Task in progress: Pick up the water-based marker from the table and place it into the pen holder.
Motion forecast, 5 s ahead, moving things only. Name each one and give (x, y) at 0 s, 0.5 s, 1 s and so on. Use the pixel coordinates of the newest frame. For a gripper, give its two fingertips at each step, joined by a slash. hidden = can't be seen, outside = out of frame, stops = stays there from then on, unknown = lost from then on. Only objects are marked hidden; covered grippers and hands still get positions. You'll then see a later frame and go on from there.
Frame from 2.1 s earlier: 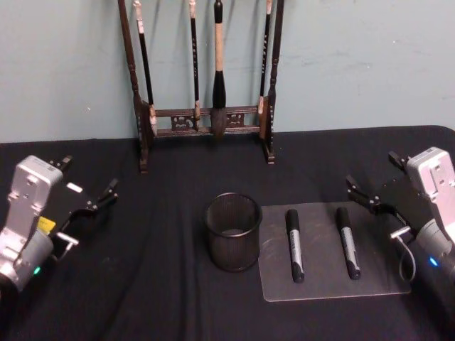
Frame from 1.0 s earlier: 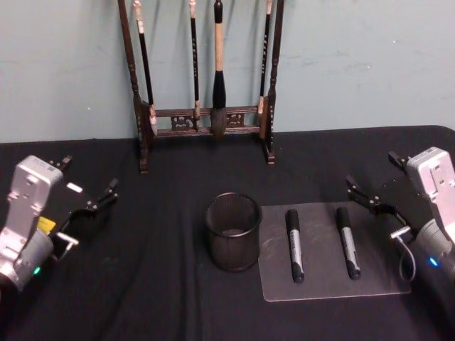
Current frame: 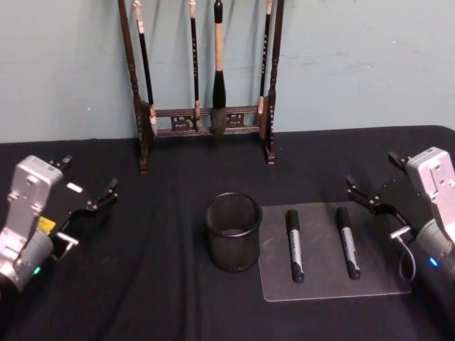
robot's right gripper: (352, 180)/(393, 157) (347, 179)/(389, 158) (335, 180)/(377, 161) (331, 181)/(373, 165) (332, 186)/(374, 173) (332, 210)/(373, 199) (332, 224)/(372, 215) (331, 227)/(370, 219) (329, 230)/(369, 221) stops

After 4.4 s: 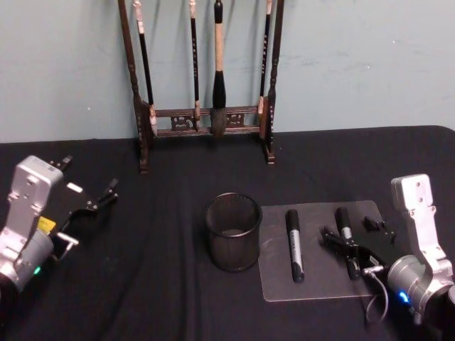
black marker with grey label: (348, 243) (348, 243) (348, 243) (348, 243) (352, 241) (352, 235) (341, 215) (331, 196) (311, 183) (278, 180) (245, 177)
robot's right gripper: (329, 232)/(368, 223) (328, 232)/(368, 223) (329, 232)/(366, 223) (337, 229)/(358, 224) (343, 229)/(353, 226) (342, 225)/(352, 223) (345, 199)/(355, 195) (325, 182)/(334, 176) (294, 163)/(303, 156) (251, 153)/(260, 146) (220, 158)/(228, 150)

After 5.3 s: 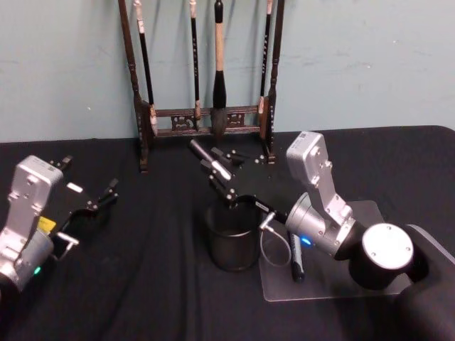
black marker with grey label: (225, 175) (223, 178) (220, 181) (220, 181) (219, 180) (218, 180) (218, 183) (221, 198) (224, 212) (226, 221) (226, 221)
robot's right gripper: (206, 163)/(214, 155) (203, 169)/(211, 161) (201, 171)/(209, 163) (201, 170)/(209, 162) (201, 170)/(209, 162) (200, 171)/(208, 163) (198, 170)/(206, 161) (198, 169)/(205, 160) (189, 177)/(212, 152) (207, 190)/(238, 159) (252, 180)/(290, 159)

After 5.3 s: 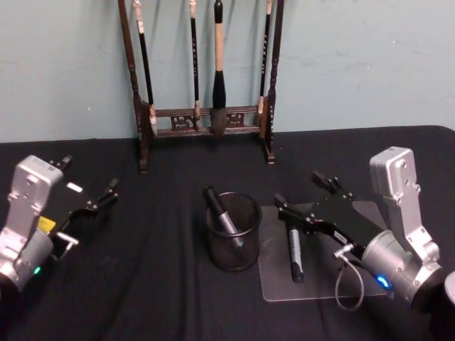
black marker with grey label: (295, 246) (295, 246) (295, 246) (295, 246) (295, 246) (296, 245) (297, 244) (299, 242) (293, 232) (276, 207) (259, 183)
robot's right gripper: (278, 199)/(316, 179) (285, 219)/(323, 201) (285, 220)/(324, 203) (276, 226)/(314, 210) (275, 232)/(312, 218) (273, 237)/(310, 222) (278, 233)/(305, 223) (288, 230)/(297, 226) (290, 221)/(299, 217) (296, 180)/(306, 175) (249, 166)/(259, 159)

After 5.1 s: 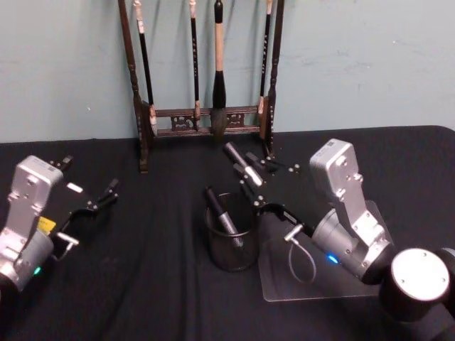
black marker with grey label: (256, 178) (238, 181) (224, 182) (221, 182) (220, 183) (221, 201) (225, 227) stops
robot's right gripper: (240, 168)/(248, 160) (216, 173)/(224, 165) (207, 171)/(215, 163) (204, 173)/(212, 165) (204, 170)/(212, 162) (199, 174)/(215, 158) (196, 183)/(228, 151) (223, 185)/(258, 157) (258, 183)/(298, 162) (282, 192)/(323, 176) (285, 200)/(326, 185)

